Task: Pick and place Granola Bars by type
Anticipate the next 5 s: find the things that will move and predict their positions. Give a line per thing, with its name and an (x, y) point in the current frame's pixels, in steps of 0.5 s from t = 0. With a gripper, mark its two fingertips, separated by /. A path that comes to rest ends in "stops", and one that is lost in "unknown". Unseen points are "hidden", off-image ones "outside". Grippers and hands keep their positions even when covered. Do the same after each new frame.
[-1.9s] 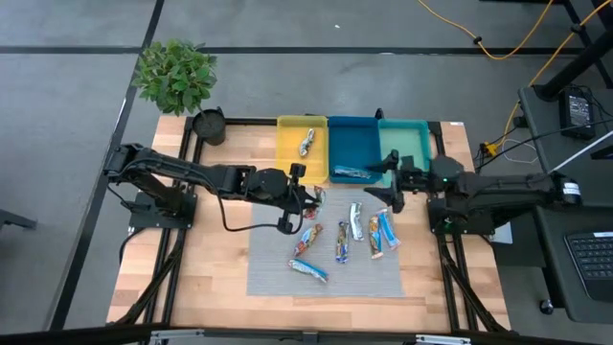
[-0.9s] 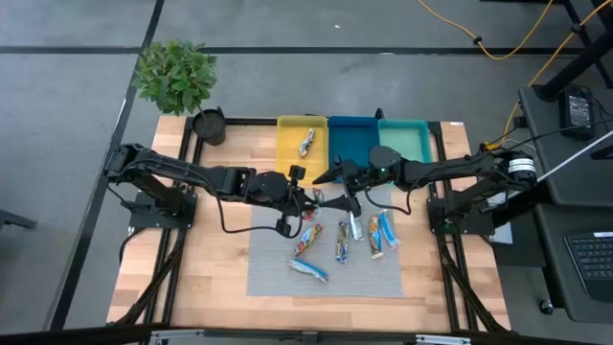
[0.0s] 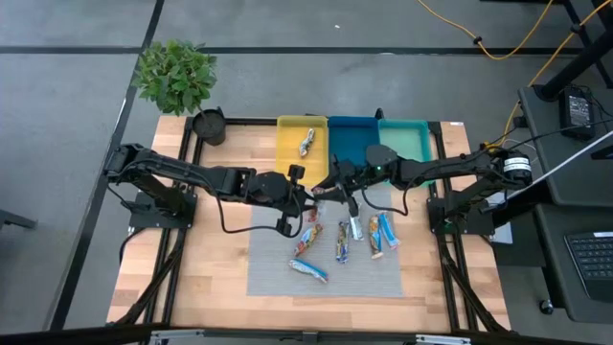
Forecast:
silver and red granola bar: (315, 204) (328, 191) (359, 164) (381, 153) (399, 147) (409, 146) (405, 152) (400, 154) stops
robot's left gripper: (318, 201)/(317, 206) (307, 201)/(305, 212) (304, 210)/(302, 220) (313, 216)/(311, 225) (319, 217)/(316, 226) (317, 218)/(314, 227) (320, 222)/(317, 231) stops
robot's right gripper: (314, 197)/(312, 191) (321, 180)/(321, 176) (355, 150)/(356, 146) (395, 126)/(397, 123) (410, 124)/(413, 122) (404, 136)/(407, 134) (399, 140)/(401, 139) (395, 144)/(398, 141) (392, 143)/(399, 139) (391, 144)/(400, 138) (391, 138)/(399, 130)

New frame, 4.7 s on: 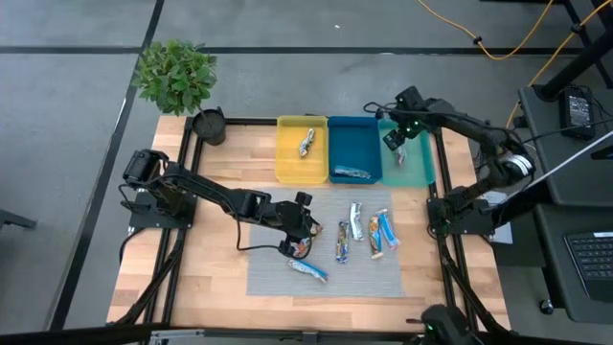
robot's left gripper: (319, 225)/(316, 234) (319, 218)/(317, 227) (319, 212)/(317, 221) (308, 214)/(307, 223) (308, 218)/(307, 233) (313, 221)/(311, 237) (316, 226)/(314, 242) (316, 227)/(315, 236) (319, 228)/(319, 229) (326, 213)/(326, 214) (327, 200)/(327, 200)
robot's right gripper: (393, 139)/(402, 133) (391, 149)/(397, 139) (390, 181)/(388, 166) (366, 212)/(362, 197) (361, 221)/(356, 206) (359, 223)/(354, 209) (358, 223)/(354, 208) (358, 223)/(354, 208) (358, 223)/(354, 209) (350, 220)/(347, 205) (337, 204)/(336, 189)

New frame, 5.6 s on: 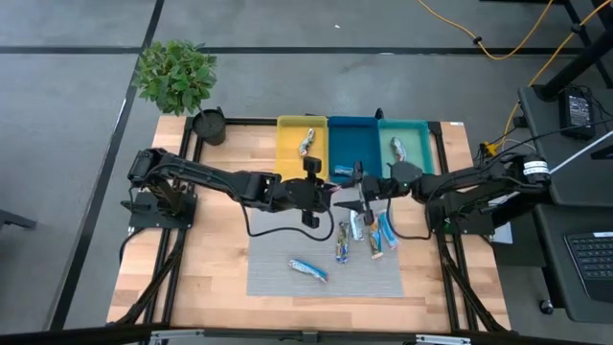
orange granola bar: (329, 196) (337, 194) (341, 190) (342, 190) (342, 188) (341, 182) (359, 166) (377, 151) (396, 135) (403, 136) hidden
robot's left gripper: (336, 186)/(336, 187) (346, 184)/(345, 185) (351, 183)/(350, 184) (351, 187)/(351, 187) (352, 187)/(352, 188) (343, 173)/(342, 181) (331, 164)/(333, 175) (330, 168)/(332, 179) (333, 169)/(334, 181) (335, 173)/(336, 185) (334, 174)/(335, 186)
robot's right gripper: (334, 204)/(331, 189) (338, 206)/(333, 192) (340, 211)/(334, 197) (342, 206)/(336, 193) (338, 198)/(337, 194) (337, 188)/(337, 186) (344, 170)/(344, 168) (372, 150)/(372, 149) (394, 141)/(395, 139) (408, 136)/(409, 135) (403, 141)/(404, 140)

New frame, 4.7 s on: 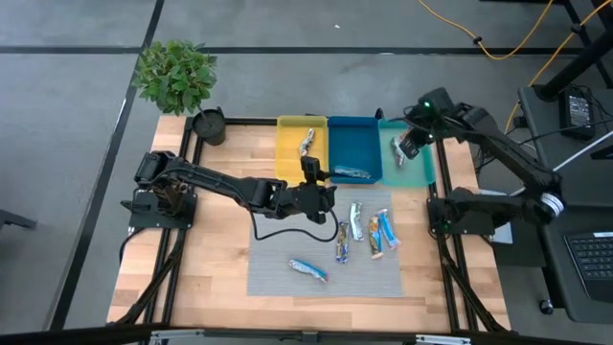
orange granola bar: (406, 137) hidden hidden (391, 153) stops
robot's left gripper: (335, 173)/(336, 185) (333, 174)/(334, 186) (332, 175)/(333, 187) (334, 180)/(335, 192) (330, 179)/(331, 191) (325, 178)/(326, 189) (314, 206)/(312, 218) (311, 242)/(306, 253) (315, 259)/(309, 271) (317, 258)/(311, 277) (319, 264)/(314, 281)
robot's right gripper: (407, 139)/(408, 138) (400, 144)/(401, 143) (394, 152)/(395, 150) (392, 156)/(394, 155) (391, 157)/(396, 153) (396, 140)/(404, 134) (386, 144)/(392, 136) (364, 183)/(365, 173) (363, 201)/(362, 189) (363, 205)/(362, 193) (364, 212)/(363, 200)

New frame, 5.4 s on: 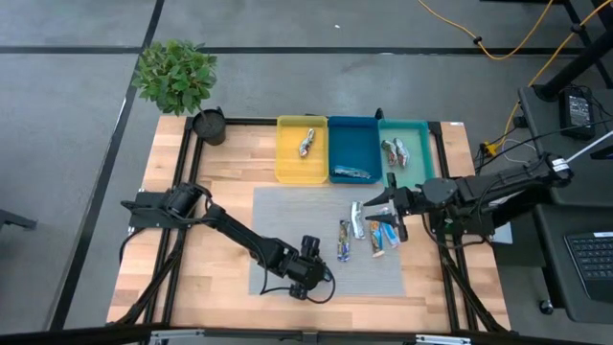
blue granola bar: hidden hidden hidden (328, 265) (337, 249) (346, 229) (353, 224) (359, 222) (363, 223) (364, 224) (367, 218)
robot's left gripper: (322, 261)/(318, 276) (321, 265)/(319, 272) (325, 272)/(324, 274) (336, 270)/(336, 271) (342, 238)/(341, 240) (349, 226)/(349, 228) (357, 222)/(357, 224) (362, 221)/(362, 222) (368, 223)/(367, 225) (368, 224)/(367, 225) (364, 229)/(363, 240)
robot's right gripper: (366, 218)/(364, 206) (366, 218)/(364, 206) (366, 218)/(364, 206) (366, 218)/(364, 206) (362, 216)/(360, 204) (353, 222)/(350, 199) (354, 229)/(350, 203) (349, 233)/(344, 207) (344, 233)/(338, 208) (342, 227)/(340, 215) (342, 223)/(340, 217)

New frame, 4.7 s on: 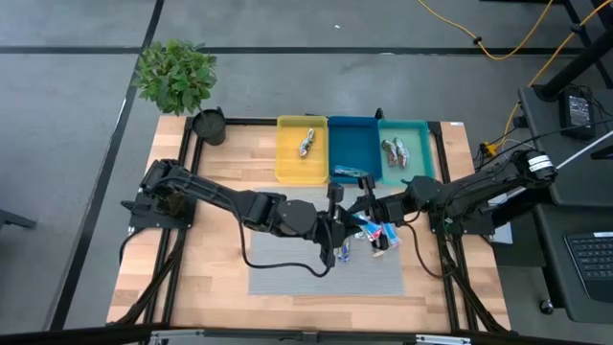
blue granola bar: (364, 224) (369, 214) (374, 204) (388, 188) (408, 169) (427, 149) (425, 149) (417, 153) (412, 157) stops
robot's left gripper: (367, 224)/(366, 227) (355, 228)/(353, 243) (326, 233)/(325, 247) (309, 193)/(312, 204) (311, 201)/(313, 212) (313, 205)/(314, 216) (314, 211)/(315, 222) (315, 214)/(314, 225) (311, 225)/(311, 237) (308, 227)/(308, 238) (306, 224)/(307, 235)
robot's right gripper: (342, 224)/(340, 217) (340, 219)/(339, 214) (349, 206)/(348, 201) (374, 174)/(376, 169) (409, 143)/(412, 139) (423, 143)/(427, 140) (422, 149)/(425, 146) (421, 149)/(424, 147) (405, 154)/(408, 152) (406, 156)/(409, 154) (405, 161)/(415, 154)

